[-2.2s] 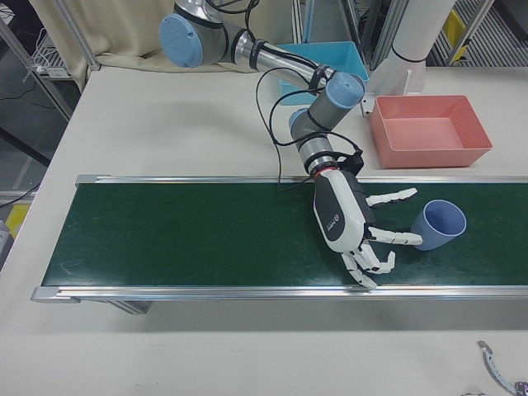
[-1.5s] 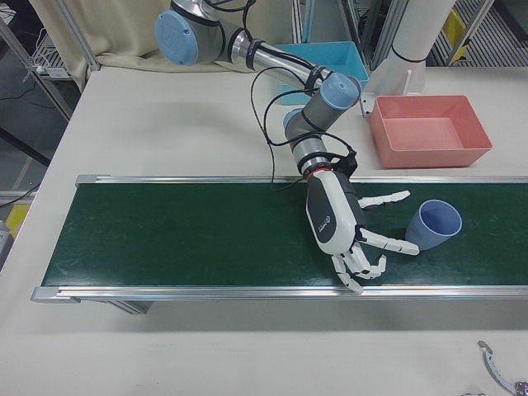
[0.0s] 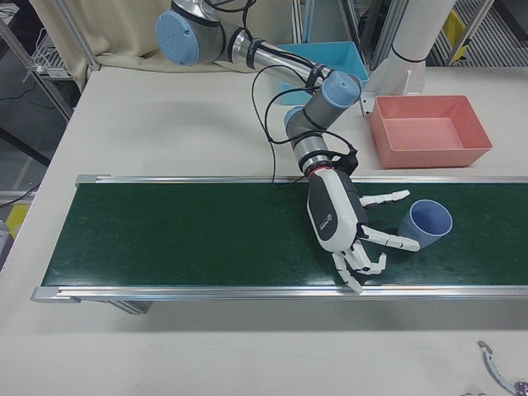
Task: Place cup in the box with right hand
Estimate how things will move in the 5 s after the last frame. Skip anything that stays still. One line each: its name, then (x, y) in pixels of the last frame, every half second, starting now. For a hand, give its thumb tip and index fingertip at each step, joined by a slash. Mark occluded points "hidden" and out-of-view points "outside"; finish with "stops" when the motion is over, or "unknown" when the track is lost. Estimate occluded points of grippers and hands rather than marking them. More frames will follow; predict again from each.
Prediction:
blue plastic cup: (425, 224) (422, 224) (419, 224) (416, 224) (413, 224) (411, 224) (408, 224) (405, 224) (402, 224) (400, 224) (397, 224)

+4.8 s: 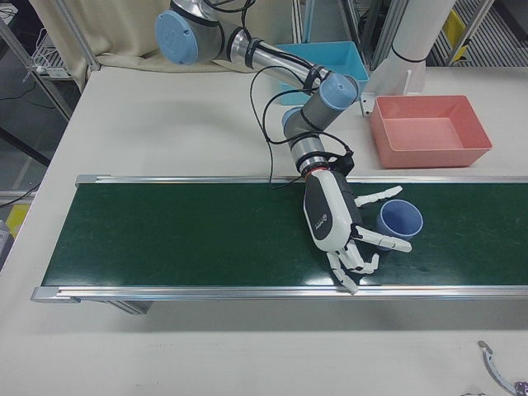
blue plastic cup: (398, 224) (395, 224) (393, 225) (391, 225) (389, 225) (390, 223) (390, 222) (394, 217) (418, 194) (452, 153) (462, 122)
white five-fingered robot hand: (401, 188)/(410, 247) (399, 190)/(406, 248) (399, 191)/(405, 248) (398, 193)/(404, 248) (398, 195)/(403, 247) (393, 198)/(404, 243) (389, 201)/(406, 239) (389, 202)/(411, 232) (409, 183)/(438, 206) (444, 142)/(477, 160) (455, 113)/(486, 126)

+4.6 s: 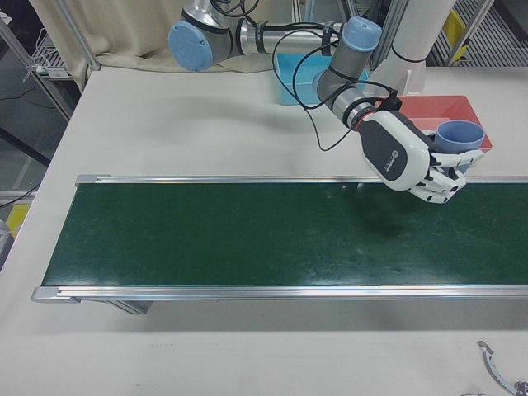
blue plastic cup: (458, 146) (463, 118) (467, 89) (453, 92) (439, 100) (436, 115) (432, 131) (434, 139) (442, 137) (450, 135) (452, 132)
white five-fingered robot hand: (450, 136)/(483, 153) (455, 109)/(486, 121) (461, 82)/(490, 90) (447, 85)/(473, 93) (435, 89)/(459, 100) (437, 89)/(464, 106) (439, 88)/(470, 111) (430, 98)/(462, 121) (406, 122)/(437, 136) (383, 146)/(412, 151) (323, 183)/(352, 183)

